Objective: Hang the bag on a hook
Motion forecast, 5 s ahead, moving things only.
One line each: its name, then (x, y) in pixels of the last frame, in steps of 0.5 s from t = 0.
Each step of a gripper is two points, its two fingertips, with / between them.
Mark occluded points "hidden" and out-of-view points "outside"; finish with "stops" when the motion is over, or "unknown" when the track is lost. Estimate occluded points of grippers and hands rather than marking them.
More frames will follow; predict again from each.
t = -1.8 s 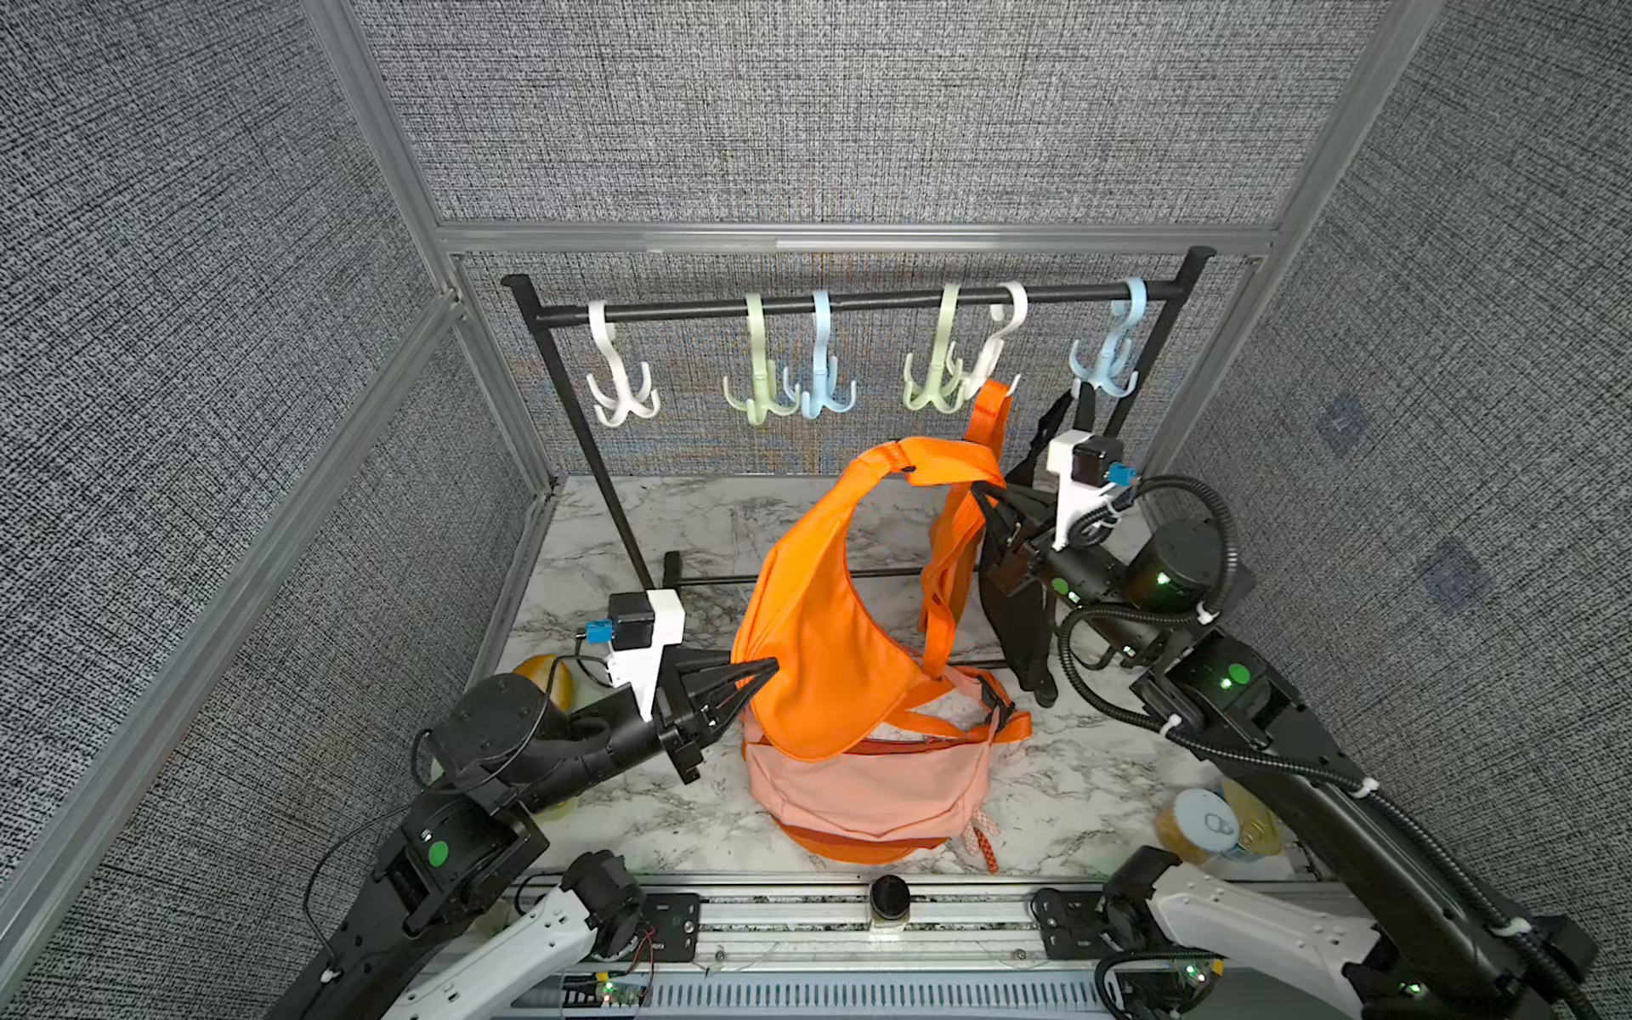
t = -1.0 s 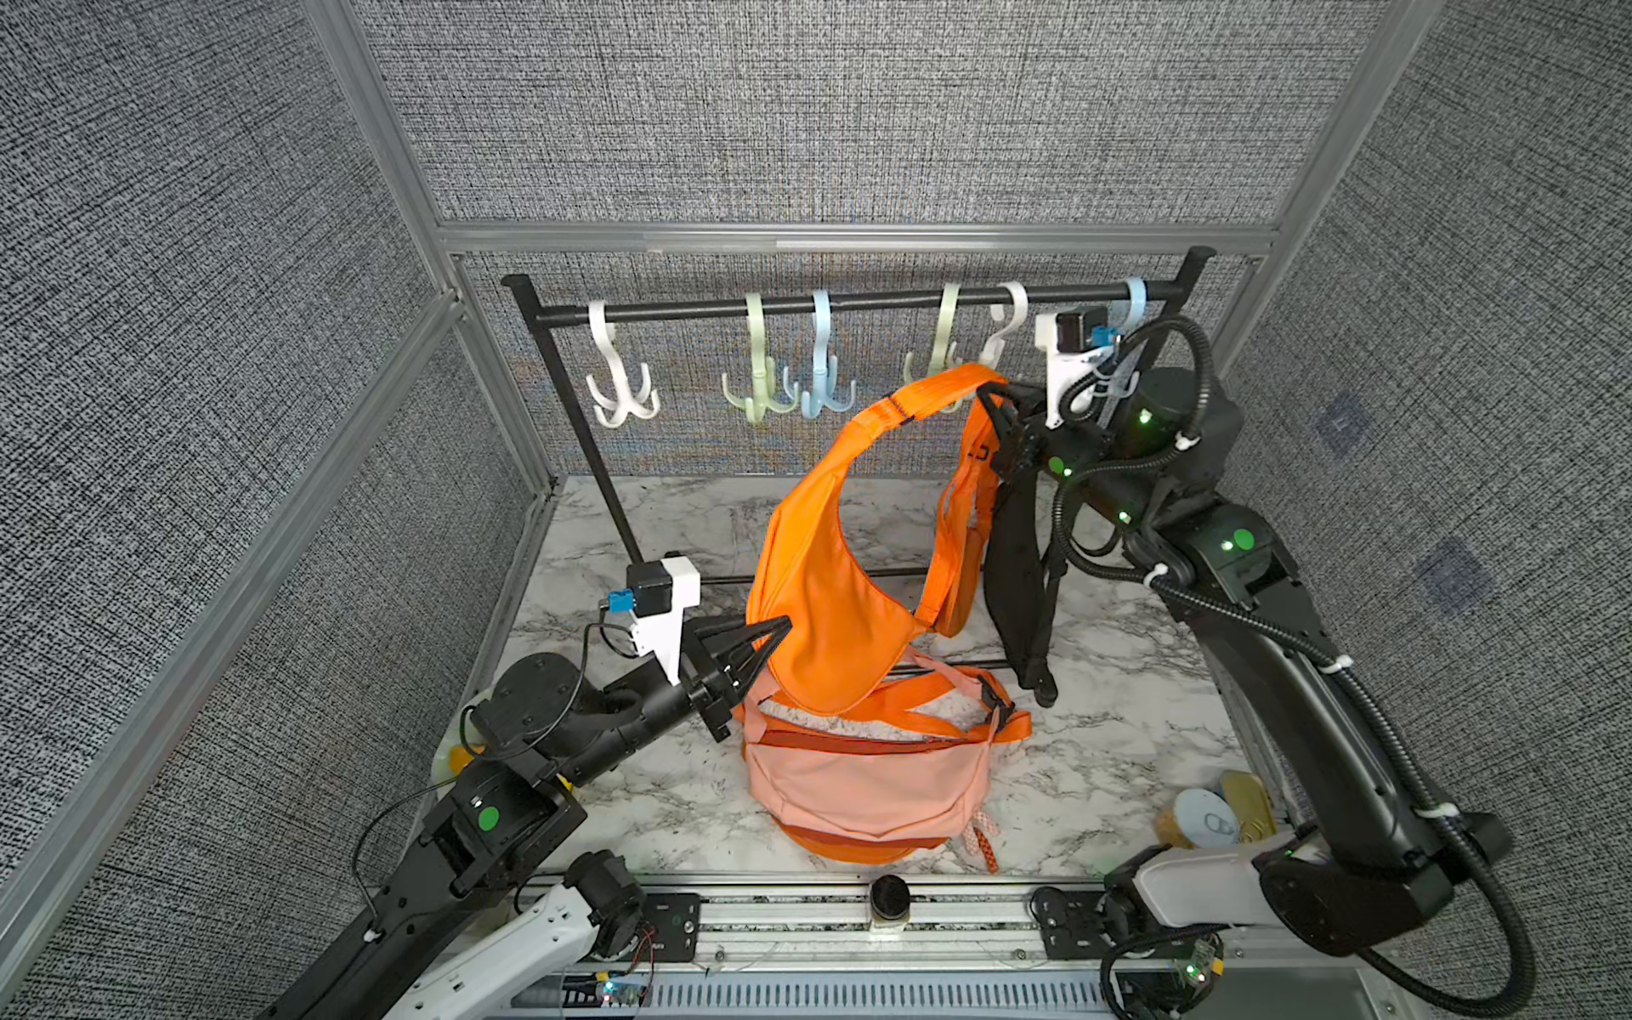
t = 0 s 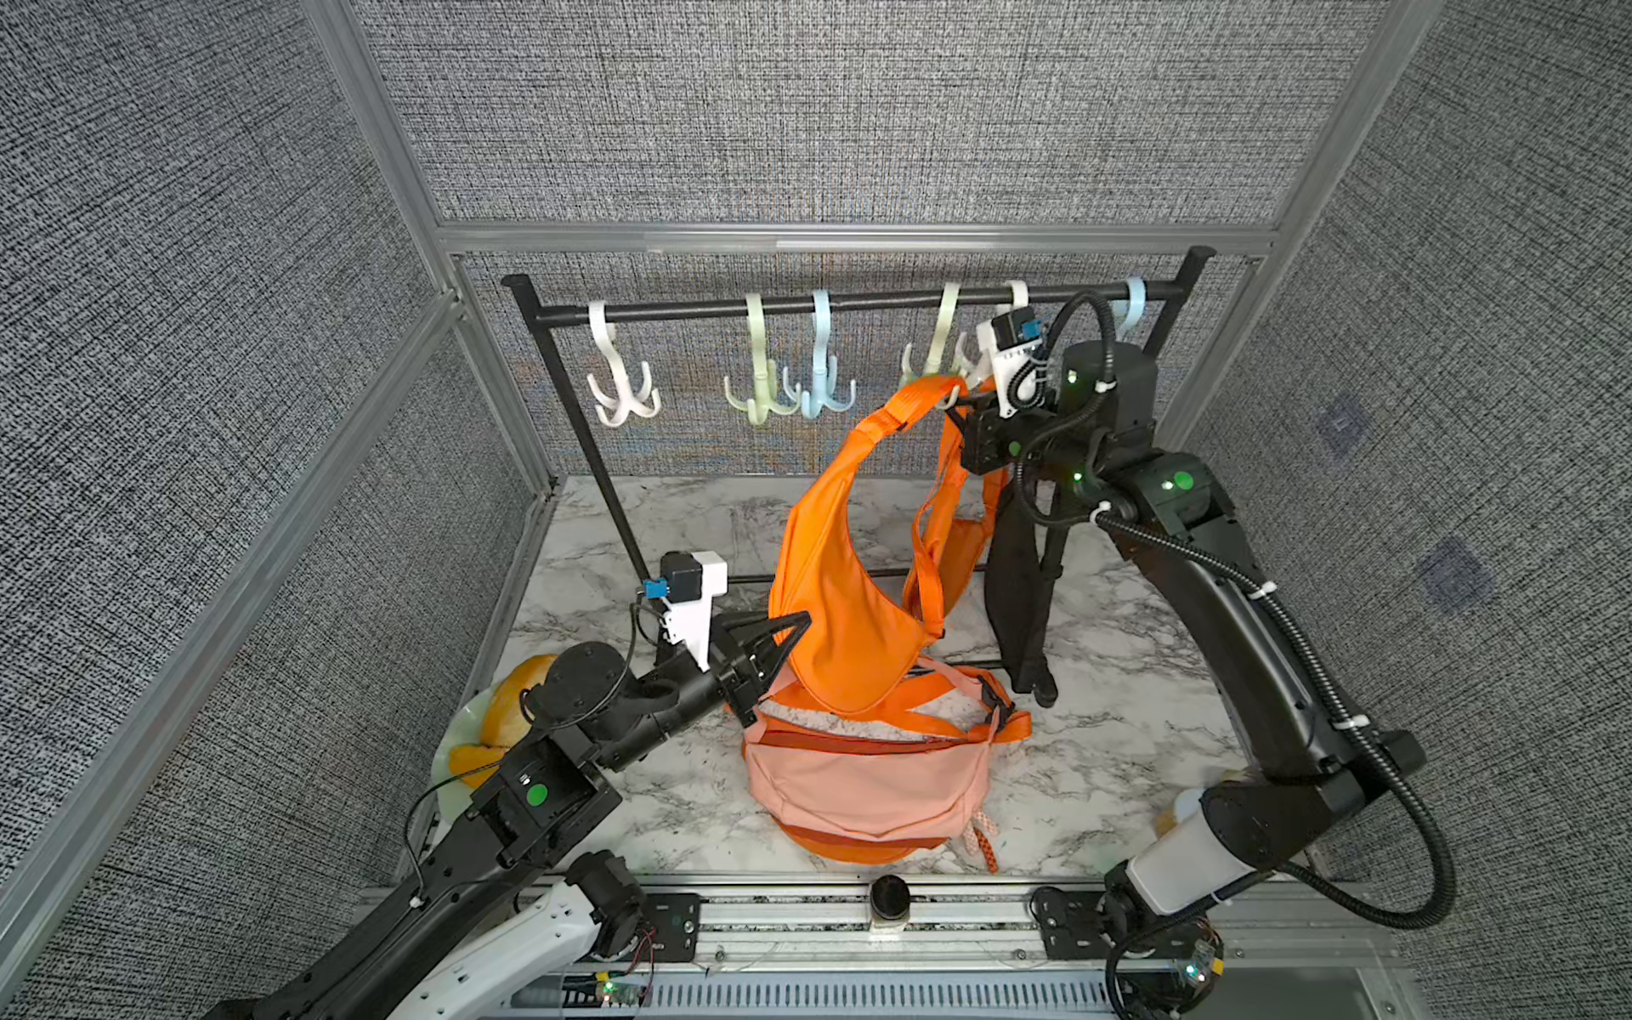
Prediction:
orange sling bag: (849, 589) (858, 608) (870, 573) (882, 525) (909, 519) (905, 541) (893, 525) (908, 541) (894, 518) (903, 518) (920, 522)
pink sling bag: (867, 768) (867, 768) (867, 768) (867, 768) (867, 768) (867, 768) (864, 757) (859, 699) (898, 615) stops
robot's left gripper: (803, 612)/(807, 616) (806, 628)/(810, 631) (801, 639)/(831, 655) (772, 619)/(812, 633) (728, 639)/(765, 631) (703, 640)/(725, 622) (693, 626)/(716, 612) (698, 607)/(724, 604) (798, 626)/(825, 640) (868, 614)/(904, 645) (888, 622)/(915, 640)
robot's right gripper: (949, 403)/(950, 402) (940, 432)/(965, 422) (959, 463)/(1000, 446) (943, 519)/(988, 496) (853, 669)/(885, 623) (834, 849)/(850, 789) (827, 814)/(828, 812) (874, 701)/(876, 699) (929, 609)/(931, 607) (901, 601)/(903, 599) (888, 595)/(890, 594)

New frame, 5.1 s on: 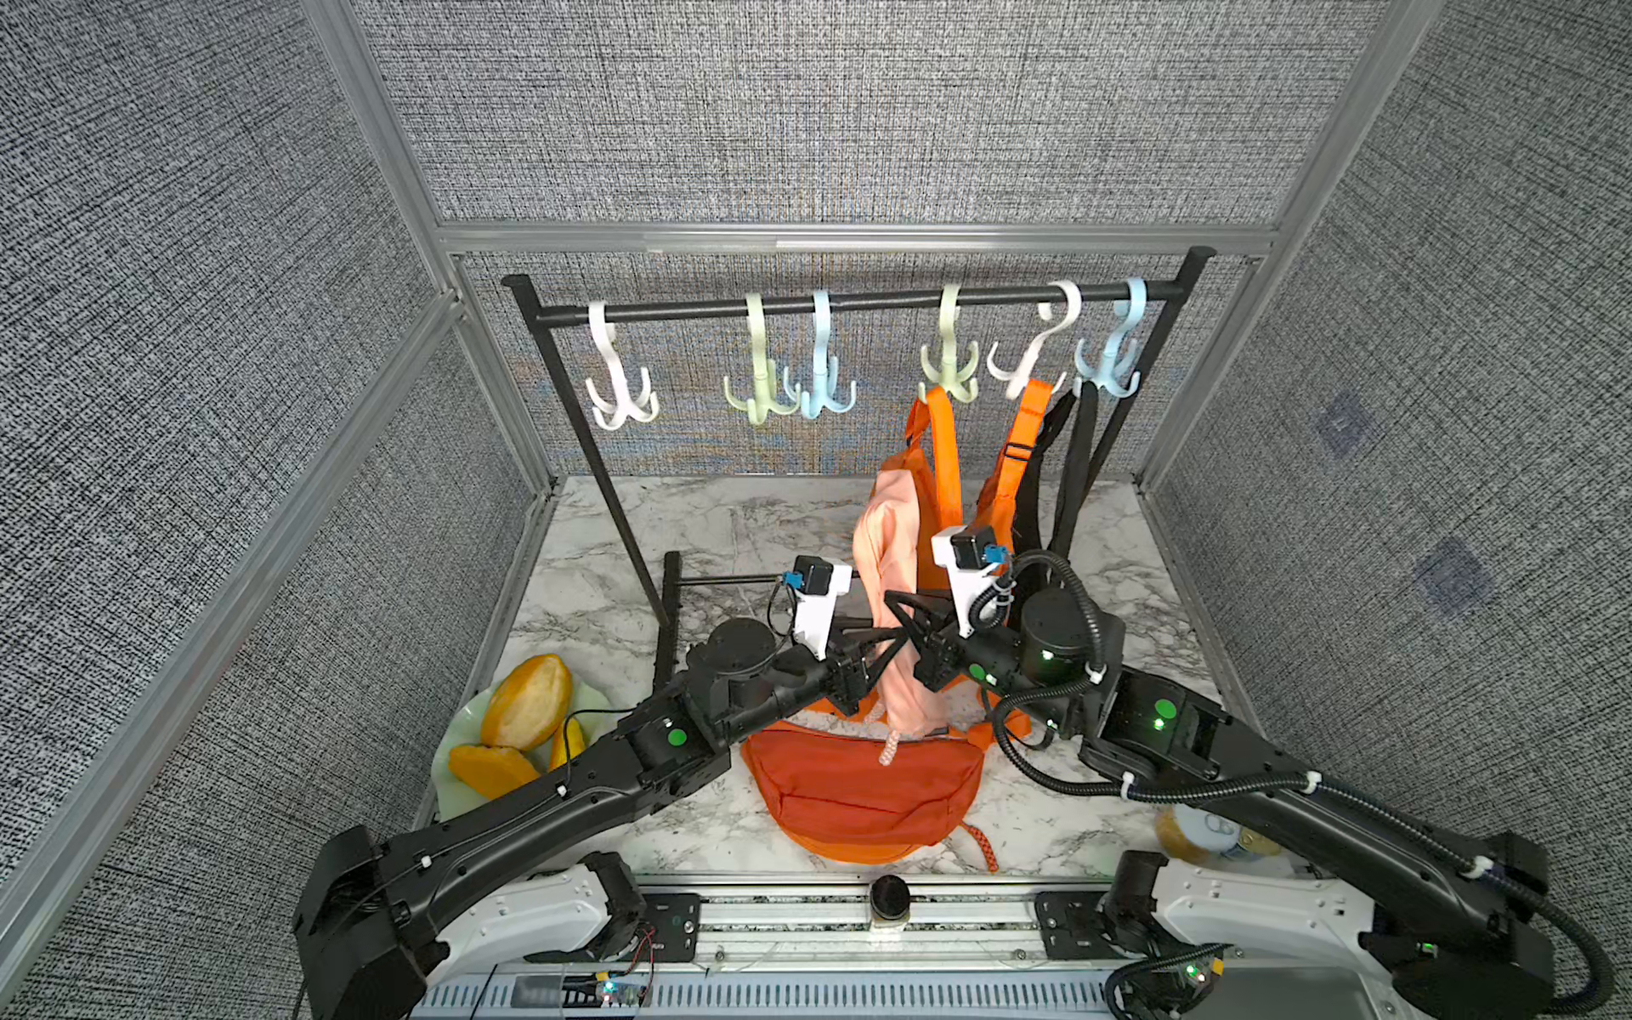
orange sling bag: (923, 523) (906, 530) (901, 534) (906, 528) (907, 530) (904, 531) (900, 538) (910, 546) stops
pink sling bag: (898, 609) (879, 630) (869, 649) (864, 654) (860, 652) (840, 653) (784, 628) (775, 606) (762, 587) (758, 577) (772, 591)
robot's left gripper: (891, 623)/(904, 632) (859, 645)/(863, 650) (840, 674)/(843, 681) (832, 682)/(835, 690) (833, 681)/(836, 689) (819, 687)/(822, 695) (754, 661)/(758, 666) (746, 652)/(750, 658) (746, 645)/(751, 650) (749, 643)/(754, 648) (762, 653)/(766, 658)
robot's right gripper: (888, 594)/(890, 593) (922, 602)/(961, 572) (962, 615)/(1016, 583) (945, 656)/(985, 622) (912, 671)/(942, 633) (910, 643)/(911, 641) (952, 532)/(954, 531) (922, 423)/(923, 422) (889, 385)/(891, 384) (867, 365)/(869, 364) (850, 391)/(855, 388)

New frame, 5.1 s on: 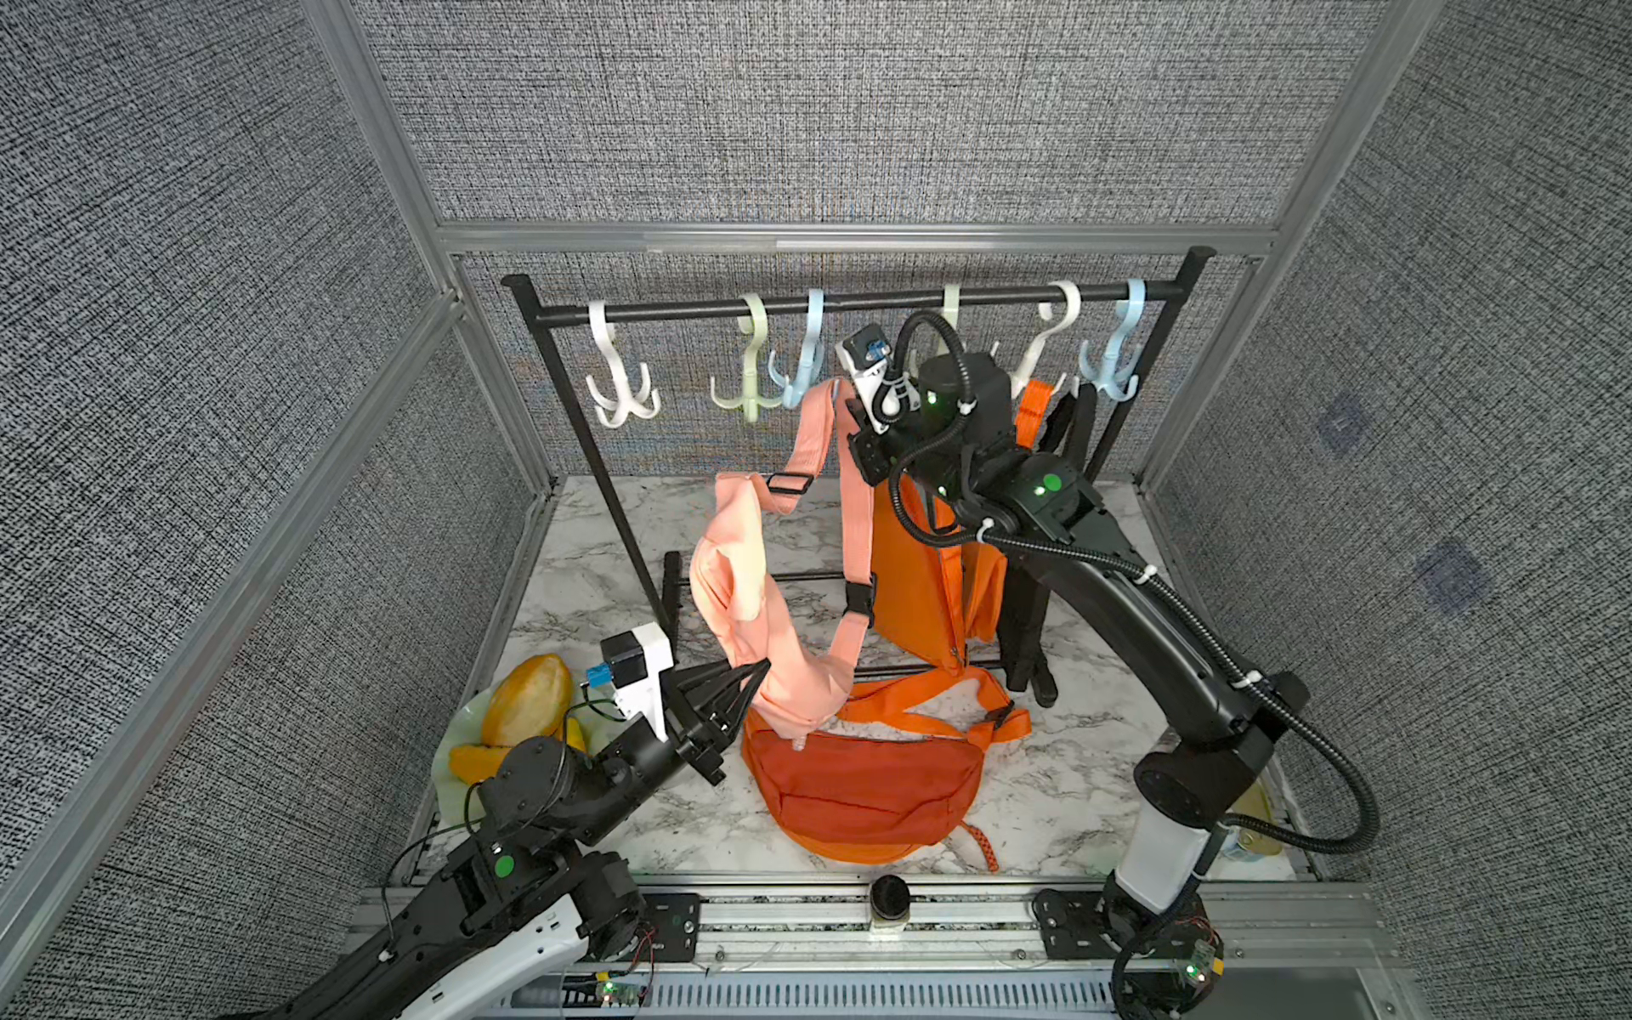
pink sling bag: (775, 594) (792, 608) (801, 617) (814, 615) (833, 600) (855, 573) (870, 562) (864, 563) stops
red-orange sling bag: (864, 775) (864, 775) (864, 775) (864, 775) (864, 775) (864, 775) (864, 775) (864, 773) (864, 771) (860, 760) (859, 714)
light blue hook: (806, 360) (811, 355) (816, 352) (831, 349) (864, 350) (890, 349) stops
robot's left gripper: (764, 655)/(769, 660) (780, 668)/(784, 673) (785, 674)/(788, 676) (799, 674)/(802, 676) (818, 646)/(821, 647) (799, 621)/(825, 617) (760, 618)/(789, 612) (702, 655)/(725, 638) (671, 628)/(701, 620) (661, 634)/(695, 625) (652, 616)/(689, 613)
robot's right gripper: (849, 401)/(855, 398) (863, 422)/(869, 418) (871, 442)/(877, 438) (883, 450)/(885, 449) (934, 452)/(936, 451) (947, 475)/(957, 469) (913, 559)/(967, 521) (852, 756)/(881, 692) (831, 842)/(850, 778) (842, 813)/(843, 811) (853, 727)/(855, 725)

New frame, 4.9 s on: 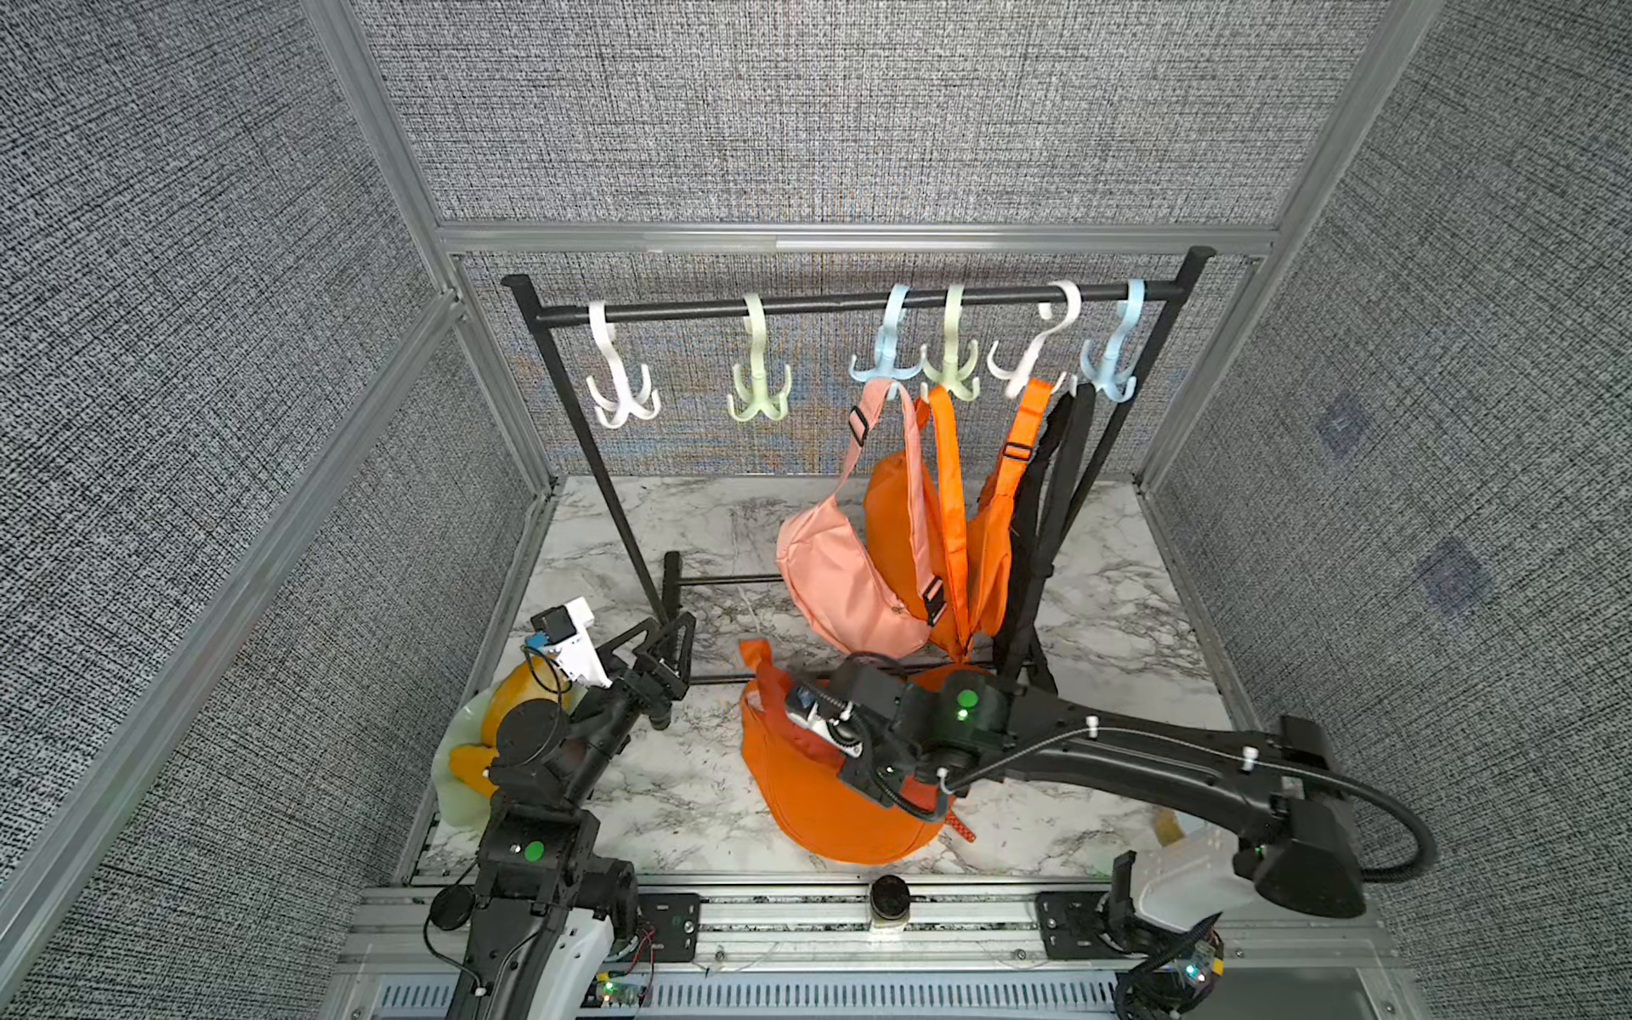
red-orange sling bag: (852, 739) (887, 612) (884, 600) (880, 589) (885, 592) (885, 623) (874, 640) (848, 634) (821, 627) (734, 607) (739, 599)
robot's left gripper: (656, 621)/(692, 616) (714, 625)/(744, 628) (826, 636)/(856, 661) (865, 623)/(904, 652) (874, 623)/(882, 628) (859, 652)/(863, 658) (867, 683)/(871, 689) (862, 688)/(865, 695) (802, 671)/(806, 677) (732, 657)/(737, 660) (738, 656)/(743, 660)
robot's right gripper: (849, 754)/(850, 751) (879, 633)/(881, 631) (871, 603)/(873, 601) (867, 608)/(869, 606) (865, 609)/(874, 602) (926, 611)/(970, 580) (939, 635)/(990, 607) (929, 651)/(972, 631) (932, 616)/(934, 615) (857, 468)/(859, 467) (826, 438)/(828, 436)

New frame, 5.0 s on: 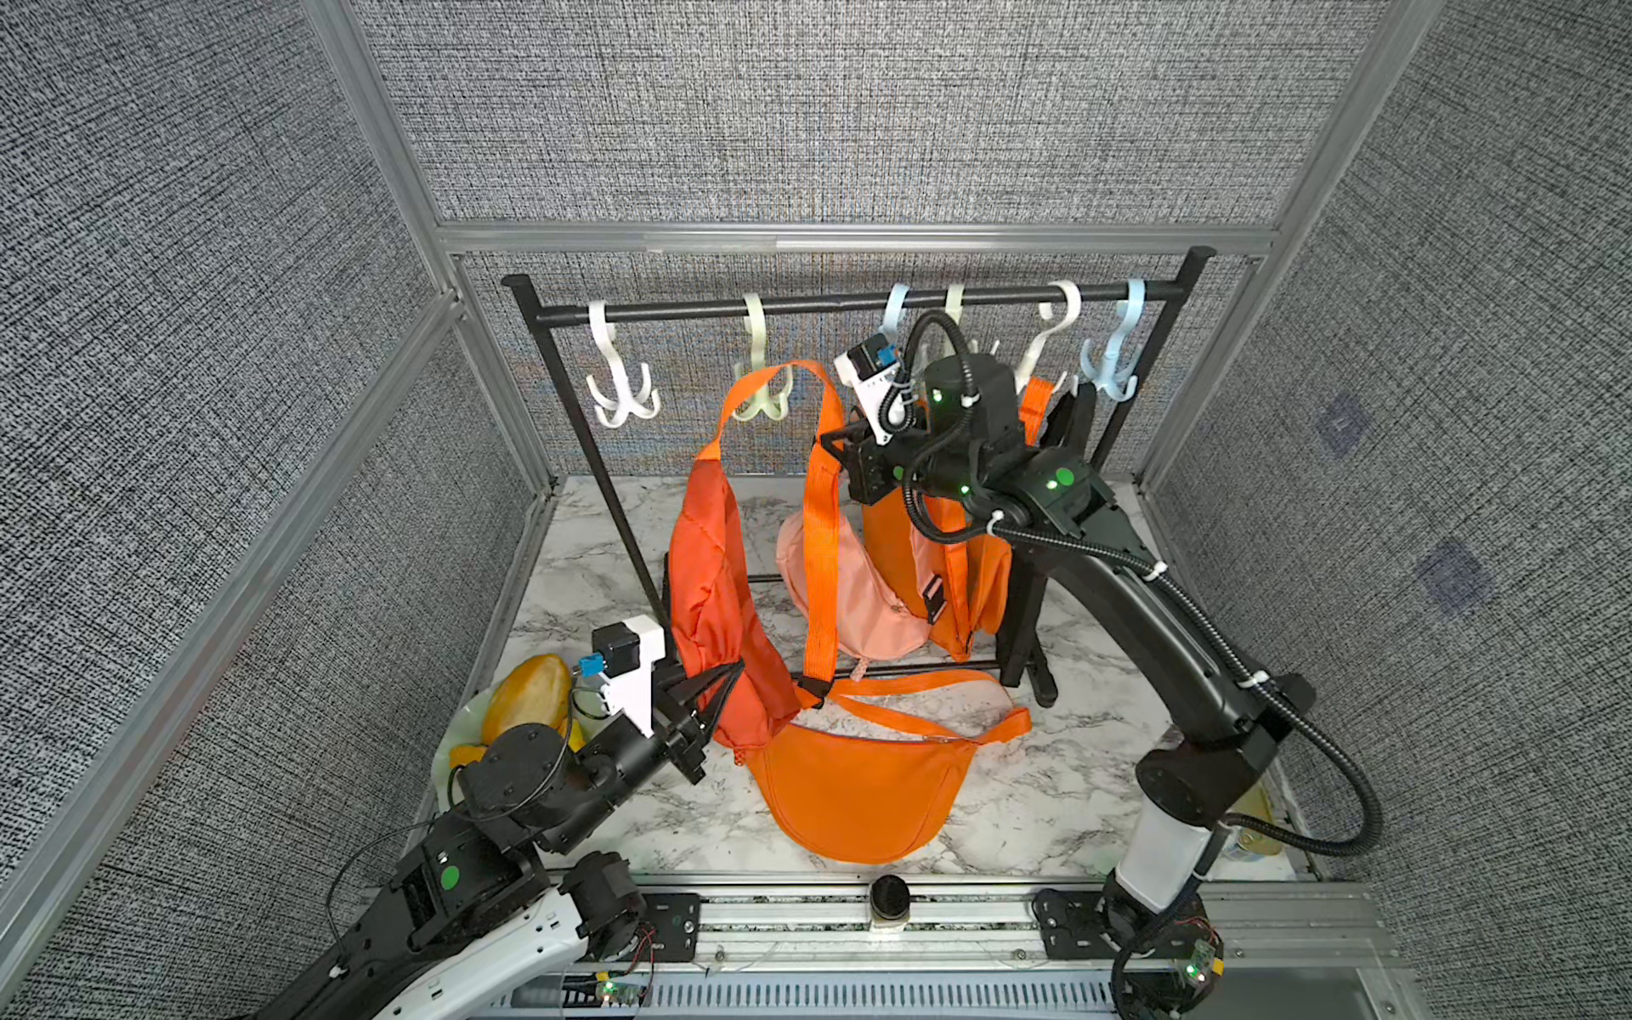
red-orange sling bag: (739, 599) (757, 617) (785, 620) (808, 602) (799, 583) (773, 586) (773, 567) (773, 548) (766, 548) stops
orange waist bag: (862, 780) (862, 780) (862, 780) (862, 780) (862, 780) (862, 780) (862, 783) (862, 785) (851, 779) (831, 776) (798, 796)
robot's left gripper: (738, 656)/(743, 660) (755, 679)/(760, 682) (782, 681)/(787, 684) (816, 666)/(820, 668) (794, 637)/(809, 640) (736, 649)/(775, 646) (688, 655)/(734, 638) (625, 611)/(674, 582) (588, 524)/(638, 497) (600, 489)/(628, 478) (604, 483)/(620, 480)
robot's right gripper: (826, 437)/(828, 436) (814, 481)/(816, 479) (835, 511)/(852, 500) (875, 516)/(908, 495) (862, 608)/(902, 569) (821, 810)/(846, 753) (798, 867)/(821, 808) (807, 858)/(817, 835) (804, 838)/(806, 833) (771, 838)/(775, 832) (767, 827)/(784, 799)

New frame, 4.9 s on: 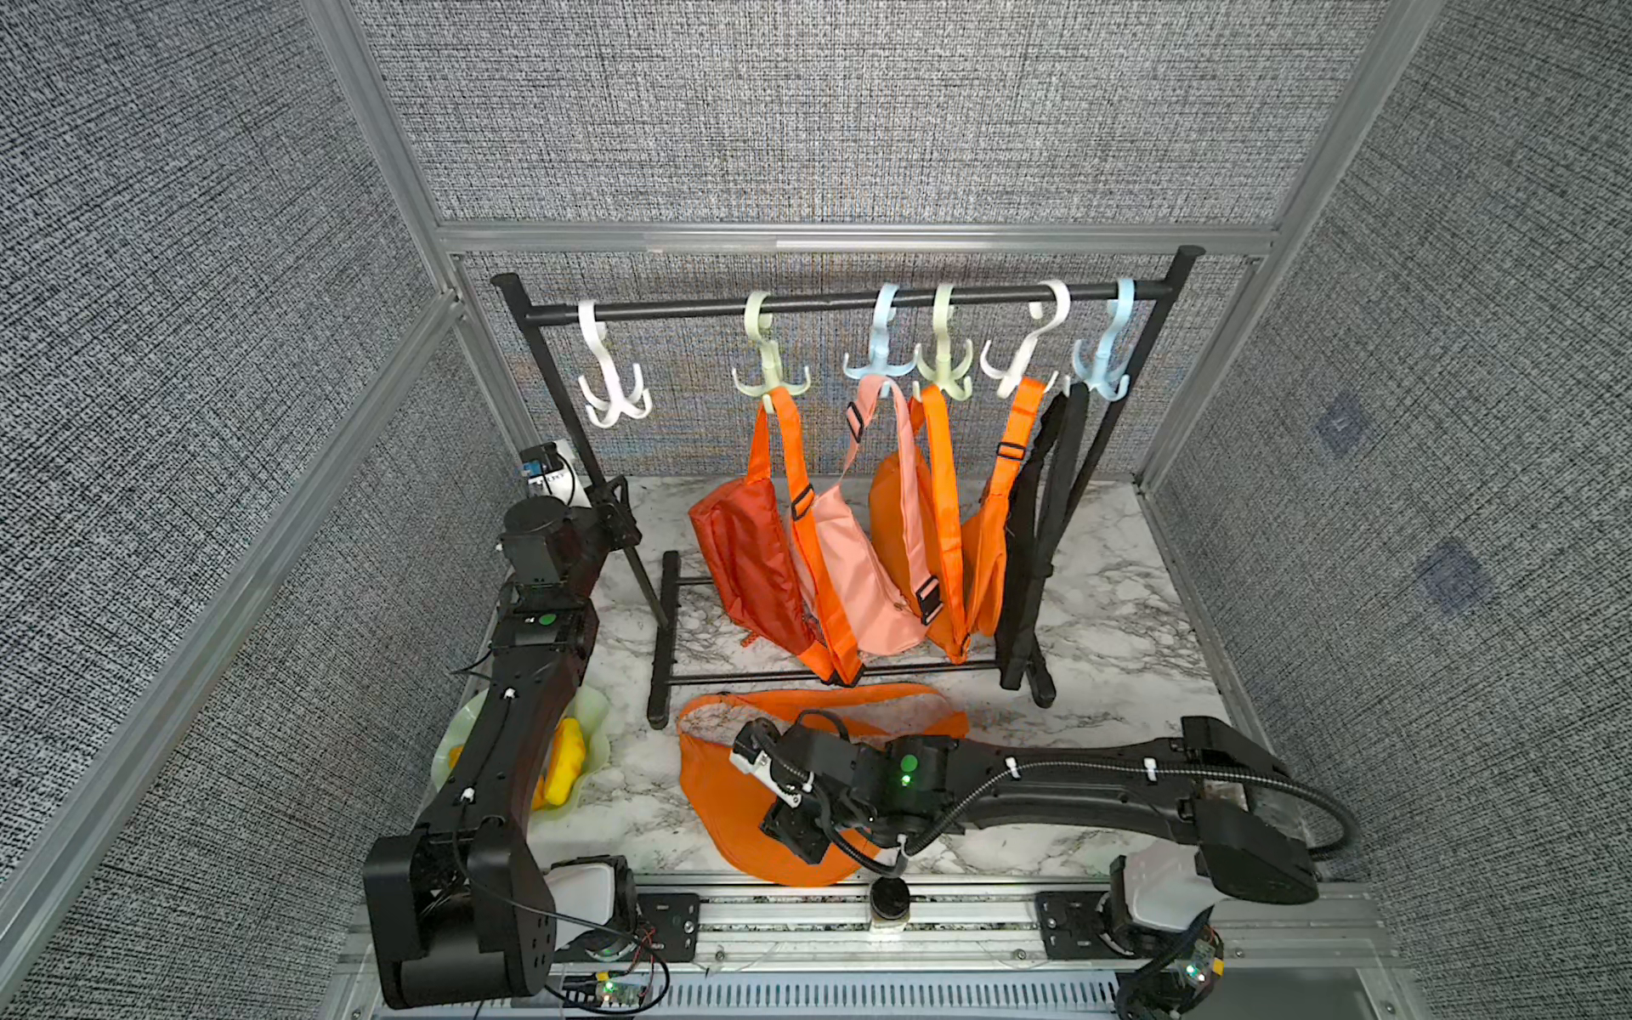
robot's left gripper: (605, 483)/(622, 479) (595, 502)/(611, 498) (566, 526)/(624, 504) (590, 580)/(646, 565) (603, 608)/(658, 595) (611, 610)/(664, 598) (612, 608)/(665, 597) (606, 601)/(659, 590) (595, 567)/(651, 550) (559, 492)/(619, 469) (581, 462)/(603, 456)
robot's right gripper: (762, 831)/(779, 804) (812, 767)/(841, 734) (809, 754)/(837, 712) (821, 754)/(844, 709) (814, 744)/(834, 698) (826, 730)/(845, 685) (821, 735)/(834, 701) (825, 730)/(826, 728) (810, 675)/(811, 674) (825, 625)/(826, 623) (801, 574)/(802, 571)

